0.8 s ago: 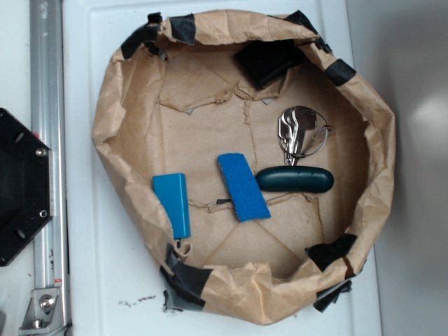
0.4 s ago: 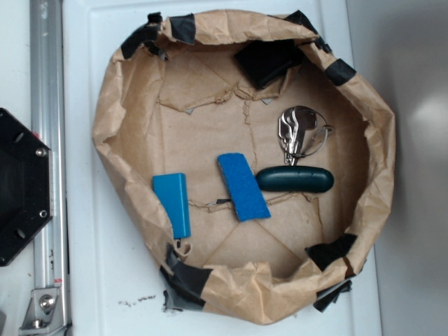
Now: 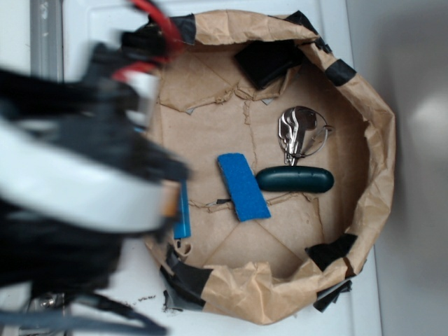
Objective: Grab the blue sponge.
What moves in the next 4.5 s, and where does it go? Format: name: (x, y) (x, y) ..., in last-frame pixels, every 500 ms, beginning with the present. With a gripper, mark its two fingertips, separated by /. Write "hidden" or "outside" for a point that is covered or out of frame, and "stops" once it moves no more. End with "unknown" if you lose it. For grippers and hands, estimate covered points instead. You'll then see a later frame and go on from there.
blue sponge: (244, 187) hidden hidden hidden hidden hidden hidden hidden (255, 176) (251, 172)
dark green plastic pickle: (295, 179) hidden hidden hidden (295, 179) (295, 179) (294, 177) (294, 173) (309, 156) (312, 149)
silver keys on ring: (301, 133) (301, 133) (301, 133) (301, 133) (301, 130) (302, 127) (302, 126) (303, 123) (308, 111) (312, 106)
black robot gripper: (140, 126)/(130, 210) (176, 140)/(166, 218) (212, 154)/(202, 225) (248, 169)/(238, 233) (251, 157)/(239, 220) (252, 148)/(242, 210) (253, 148)/(240, 211) (253, 146)/(239, 208) (265, 139)/(242, 187) (267, 139)/(240, 176)

